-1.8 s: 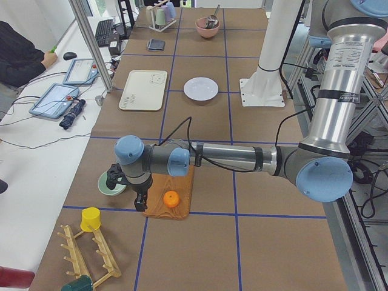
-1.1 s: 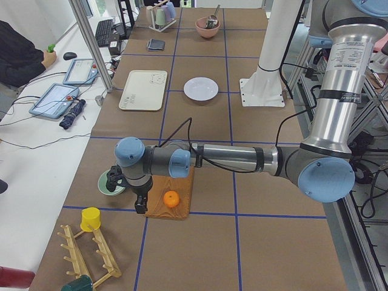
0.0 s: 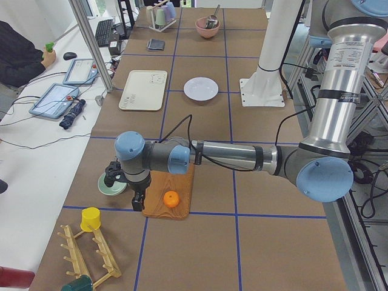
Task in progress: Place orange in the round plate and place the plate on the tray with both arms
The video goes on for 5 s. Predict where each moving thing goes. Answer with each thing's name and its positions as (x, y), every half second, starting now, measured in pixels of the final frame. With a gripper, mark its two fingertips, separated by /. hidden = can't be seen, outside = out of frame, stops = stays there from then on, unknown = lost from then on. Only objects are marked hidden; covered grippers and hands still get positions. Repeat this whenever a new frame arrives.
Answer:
orange: (172, 199) (172, 199) (172, 199) (172, 199) (172, 199) (172, 199) (172, 199) (171, 196) (162, 174) (163, 147) (175, 115)
robot's left gripper: (142, 208)/(147, 187) (144, 199)/(150, 179) (158, 203)/(160, 183) (165, 202)/(166, 184) (167, 206)/(169, 188) (168, 209)/(170, 191) (169, 209)/(171, 191) (169, 206)/(171, 192) (163, 184)/(165, 171) (150, 137)/(151, 126) (172, 100)/(170, 91)

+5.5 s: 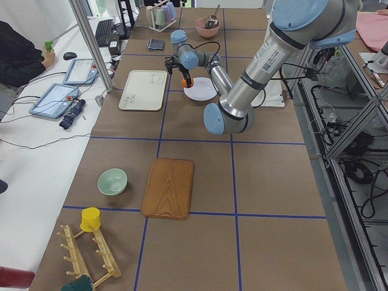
orange: (187, 82) (196, 86) (200, 88) stops
robot's left gripper: (191, 88)/(188, 81) (199, 92)/(196, 85) (199, 93)/(196, 83) (183, 96)/(181, 85) (156, 117)/(159, 106) (141, 142)/(145, 129) (138, 150)/(142, 136) (139, 157)/(143, 144) (140, 162)/(143, 148) stops
robot's right gripper: (185, 8)/(187, 4) (185, 8)/(187, 4) (184, 8)/(186, 4) (184, 11)/(185, 8) (182, 17)/(183, 16) (179, 33)/(182, 31) (185, 50)/(188, 50) (191, 62)/(194, 63) (197, 72)/(199, 73) (200, 75)/(202, 75) (201, 78)/(202, 78)

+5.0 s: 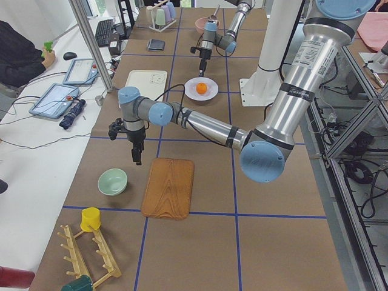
orange: (201, 88) (201, 88) (201, 88) (201, 88) (201, 89) (201, 90) (200, 91) (200, 93) (198, 97) (190, 96) (178, 88)
white round plate: (201, 89) (201, 89) (201, 89) (201, 89) (201, 89) (201, 90) (200, 92) (200, 94) (199, 95) (194, 91) (182, 84)
robot's right gripper: (201, 78)/(202, 78) (200, 80)/(202, 80) (200, 82)/(202, 82) (200, 83)/(201, 83) (199, 84)/(201, 84) (199, 85)/(201, 85) (199, 85)/(201, 85) (198, 85)/(200, 85) (198, 85)/(198, 85) (197, 83)/(197, 83) (193, 78)/(193, 78)

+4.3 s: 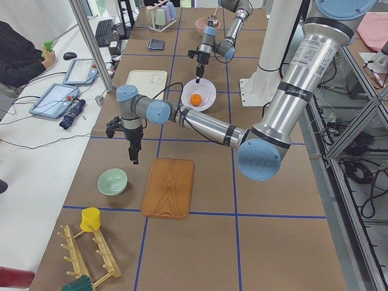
orange: (196, 99) (184, 92) (172, 84) hidden hidden hidden hidden (136, 89) stops
white round plate: (199, 95) (187, 87) (176, 80) (165, 78) (154, 81) (143, 83) (138, 85) stops
robot's right gripper: (197, 84)/(197, 84) (196, 80)/(196, 81) (184, 72)/(184, 72) (162, 65)/(162, 66) (146, 70)/(146, 70) (143, 75)/(144, 75) (145, 76)/(147, 77) (151, 71)/(157, 73) (154, 63)/(160, 61) (160, 45)/(162, 41) (169, 24)/(169, 19)

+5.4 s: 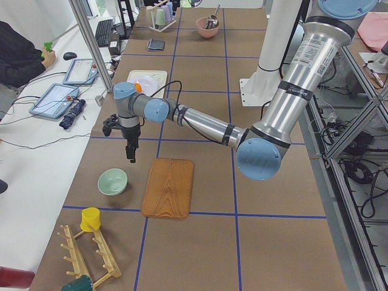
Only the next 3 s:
robot's left gripper: (134, 163)/(137, 149) (139, 173)/(142, 157) (143, 194)/(146, 174) (155, 212)/(158, 190) (160, 217)/(163, 195) stops
robot's right gripper: (177, 14)/(176, 9) (183, 7)/(182, 2) (185, 7)/(184, 2) stops

